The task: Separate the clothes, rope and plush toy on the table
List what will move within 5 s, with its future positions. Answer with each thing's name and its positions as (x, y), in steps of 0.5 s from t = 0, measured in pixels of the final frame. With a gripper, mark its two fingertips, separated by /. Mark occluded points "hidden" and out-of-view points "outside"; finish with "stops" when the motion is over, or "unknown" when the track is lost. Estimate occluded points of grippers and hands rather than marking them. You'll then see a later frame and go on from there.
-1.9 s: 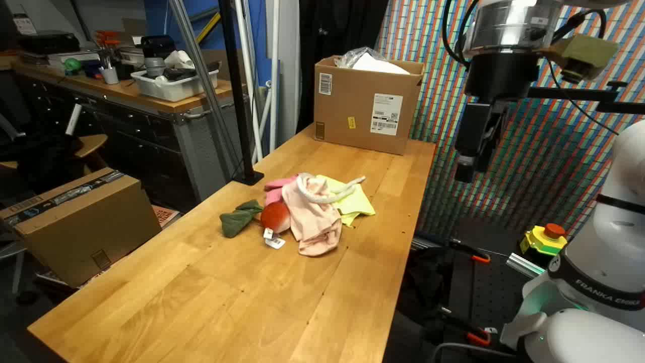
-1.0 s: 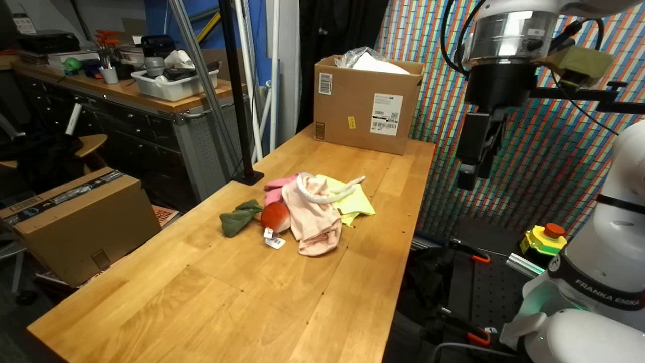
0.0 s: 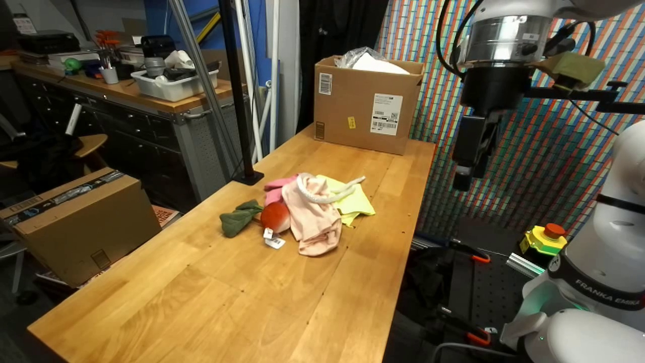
gripper: (473, 175)/(459, 188) (441, 153)/(422, 164) (408, 118)/(386, 133) (379, 107)/(357, 125) (368, 131)/(346, 149) (359, 153)/(339, 173) (353, 176)/(337, 200) (343, 185)/(328, 212) (336, 171)/(317, 196) (330, 174)/(310, 198) (322, 176)/(302, 200)

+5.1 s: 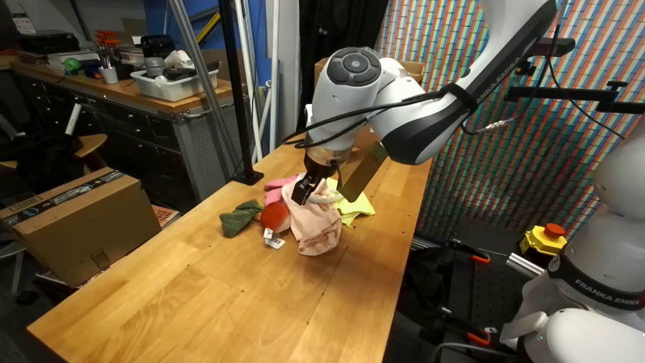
white rope: (329, 192) (329, 192) (329, 192) (329, 192) (329, 192) (329, 192) (329, 192) (329, 185) (327, 167) (324, 145) (347, 136)
gripper: (321, 177)/(301, 200) (311, 178)/(289, 200) (309, 177)/(285, 197) (314, 180)/(287, 198) (317, 178)/(291, 194) (311, 185)/(298, 194) (304, 190)/(301, 192) (304, 182)/(302, 184) (307, 149)/(304, 151) (316, 111)/(312, 112) (338, 97)/(334, 99)

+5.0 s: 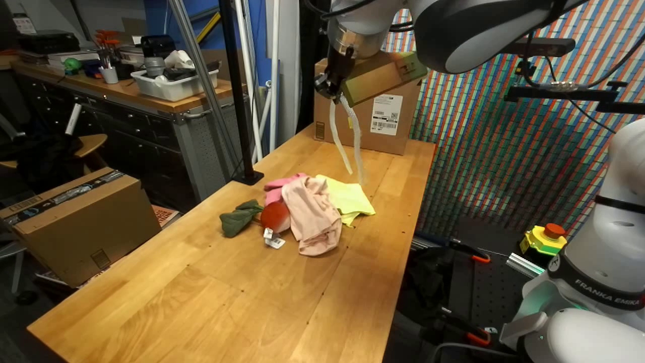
white rope: (347, 136) (372, 129) (382, 118) (390, 108) (395, 107) (378, 172) (375, 177) stops
gripper: (338, 97)/(334, 99) (363, 90)/(359, 91) (386, 80)/(383, 81) (394, 68)/(391, 70) (395, 63)/(392, 64) (404, 68)/(385, 74) (398, 93)/(367, 102) (385, 126)/(354, 138) (371, 151)/(340, 163) (351, 171)/(321, 185) (330, 173)/(301, 187)

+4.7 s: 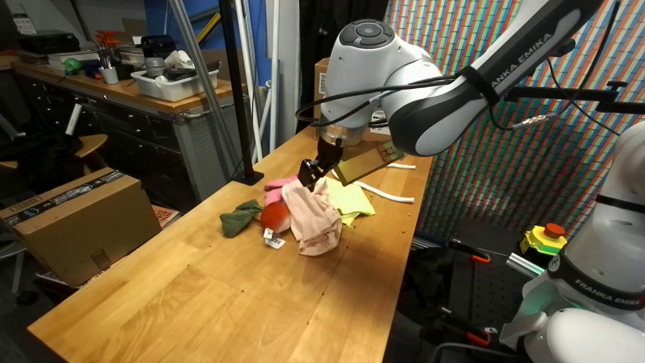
peach cloth: (313, 216) (313, 216) (313, 216) (313, 216) (314, 216) (314, 217) (314, 218) (315, 215) (315, 205) (315, 195) (318, 175)
gripper: (339, 174)/(310, 188) (326, 175)/(297, 187) (326, 181)/(297, 193) (326, 184)/(297, 196) (328, 187)/(300, 200) (325, 194)/(299, 208) (323, 193)/(300, 208) (316, 199)/(307, 205) (309, 192)/(305, 194) (312, 168)/(308, 170) (317, 149)/(312, 151)

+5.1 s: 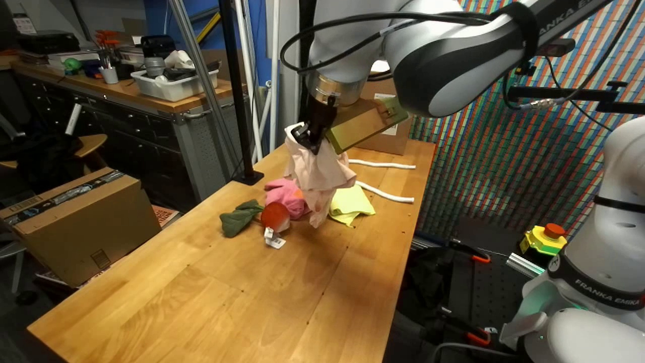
peach cloth: (319, 172) (322, 192) (324, 214) (323, 240) (316, 271) (307, 304) (298, 336) (304, 352) stops
gripper: (318, 147)/(313, 150) (321, 162)/(315, 165) (320, 186)/(315, 189) (317, 216)/(312, 220) (306, 254)/(301, 257) (295, 290)/(290, 294) (289, 319)/(282, 323) (297, 345)/(290, 350) (306, 357)/outside (315, 337)/outside (313, 269)/(282, 300)

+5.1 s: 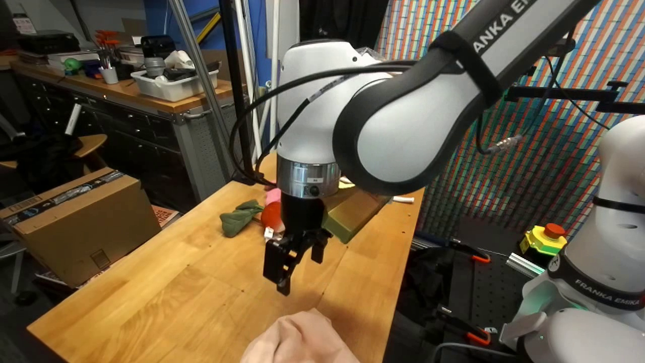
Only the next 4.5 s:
gripper: (314, 262)/(284, 291) (316, 219)/(289, 245) (303, 206)/(275, 229) (294, 198)/(267, 219) (287, 196)/(261, 217) (284, 200)/(258, 221) (286, 203)/(260, 223) (284, 206)/(263, 222) (277, 212)/(270, 218) (271, 212)/(266, 215)

